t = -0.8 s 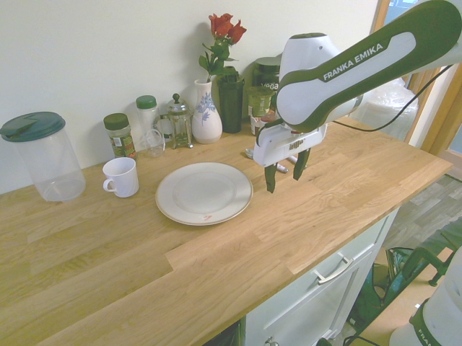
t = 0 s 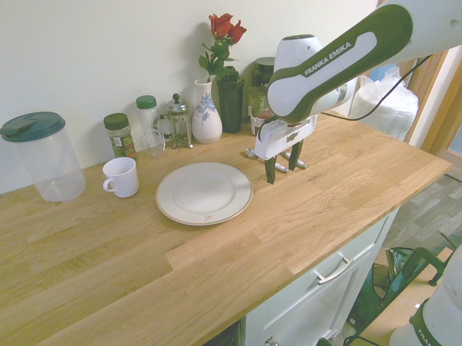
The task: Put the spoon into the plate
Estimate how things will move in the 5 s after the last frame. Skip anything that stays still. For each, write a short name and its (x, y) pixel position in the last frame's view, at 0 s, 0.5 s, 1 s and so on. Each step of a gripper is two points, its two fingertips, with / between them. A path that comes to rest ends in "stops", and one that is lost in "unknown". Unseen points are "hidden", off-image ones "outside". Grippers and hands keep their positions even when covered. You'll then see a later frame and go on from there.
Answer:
metal spoon with white handle: (266, 161) (266, 161) (266, 161) (265, 160) (256, 153) (248, 146) (233, 147) (207, 181) (205, 189) (203, 193) (202, 194)
gripper: (291, 167)/(273, 179) (285, 164)/(266, 175) (281, 161)/(263, 170) (278, 161)/(264, 168) (275, 162)/(269, 165) (274, 157)/(273, 158) (244, 148)/(243, 149) (214, 187)/(213, 188) (215, 191)/(214, 192) (212, 196)/(211, 196) (212, 197)/(211, 197)

